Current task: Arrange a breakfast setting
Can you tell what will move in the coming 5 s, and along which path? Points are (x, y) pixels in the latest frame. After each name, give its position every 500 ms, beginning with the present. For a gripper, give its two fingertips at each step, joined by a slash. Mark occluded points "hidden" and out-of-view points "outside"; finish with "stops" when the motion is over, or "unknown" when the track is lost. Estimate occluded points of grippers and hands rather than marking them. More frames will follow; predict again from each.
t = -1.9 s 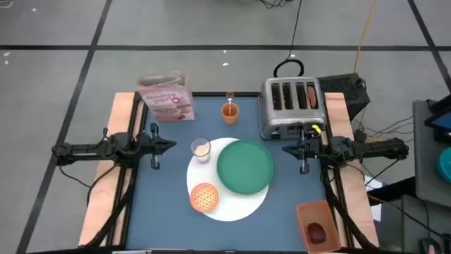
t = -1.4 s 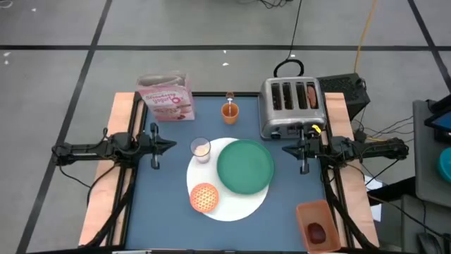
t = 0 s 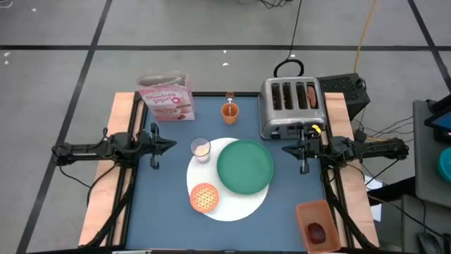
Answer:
robot's left gripper: (176, 143)/(176, 143) (174, 132)/(175, 138) (172, 127)/(173, 134) (160, 115)/(160, 123) (153, 90)/(159, 99) (161, 81)/(170, 90) (171, 79)/(178, 89) (171, 85)/(178, 94) (172, 89)/(177, 97) (172, 92)/(175, 96) (173, 94)/(174, 94)

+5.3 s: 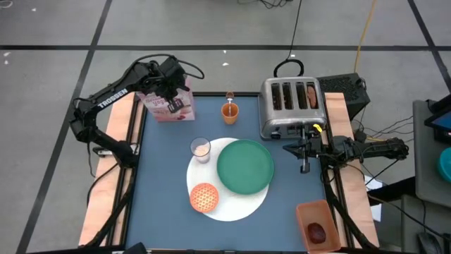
pink cereal box: (166, 97) (168, 97) (171, 84) (175, 78) (175, 78) (176, 78) (180, 80) (193, 83) (210, 86) (226, 99) (235, 111)
robot's left gripper: (173, 94)/(173, 94) (172, 88)/(172, 88) (170, 75)/(170, 75) (171, 71)/(171, 71) (171, 71)/(171, 71) (171, 71)/(171, 71) (175, 72)/(175, 72) (185, 75)/(185, 75) (196, 81)/(196, 81) (204, 93)/(204, 93) (211, 104)/(211, 104)
robot's right gripper: (283, 148)/(283, 147) (283, 148)/(283, 147) (283, 148)/(283, 147) (285, 156)/(284, 151) (285, 153)/(284, 149) (284, 146)/(285, 137) (285, 141)/(287, 129) (286, 140)/(288, 127) (284, 133)/(289, 121) (282, 139)/(284, 125) (280, 143)/(280, 128)

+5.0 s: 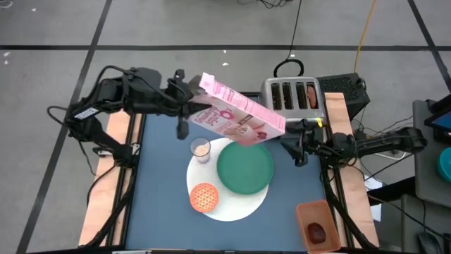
pink cereal box: (235, 111) (247, 117) (247, 119) (251, 118) (255, 117) (258, 116) (259, 116) (261, 116) (258, 118) (254, 119) (251, 120)
robot's left gripper: (211, 104)/(211, 104) (226, 111)/(226, 111) (227, 109)/(227, 109) (228, 110)/(228, 110) (228, 109)/(228, 109) (238, 110)/(238, 110) (239, 111)/(239, 111) (239, 111)/(239, 111) (237, 108)/(238, 114) (223, 105)/(224, 112) (187, 108)/(188, 115)
robot's right gripper: (280, 143)/(280, 128) (271, 145)/(272, 130) (264, 150)/(264, 134) (264, 150)/(264, 134) (265, 149)/(265, 133) (265, 146)/(266, 130) stops

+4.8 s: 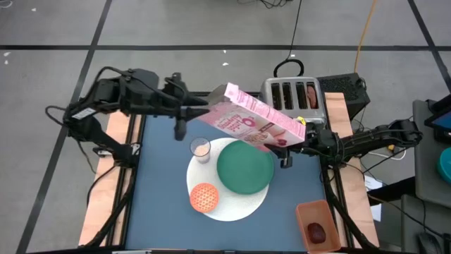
pink cereal box: (252, 119) (249, 122) (246, 146) (244, 169) (242, 177) (240, 177) (240, 176) (239, 176) stops
robot's left gripper: (206, 103)/(208, 110) (176, 129)/(176, 136) (170, 138)/(170, 144) (173, 142)/(172, 147) stops
robot's right gripper: (264, 143)/(265, 132) (264, 147)/(264, 136) (266, 159)/(263, 148) (269, 179)/(263, 169) (268, 184)/(263, 174) (267, 183)/(263, 173) (266, 182)/(262, 172) (266, 182)/(262, 173) (266, 182)/(261, 172) stops

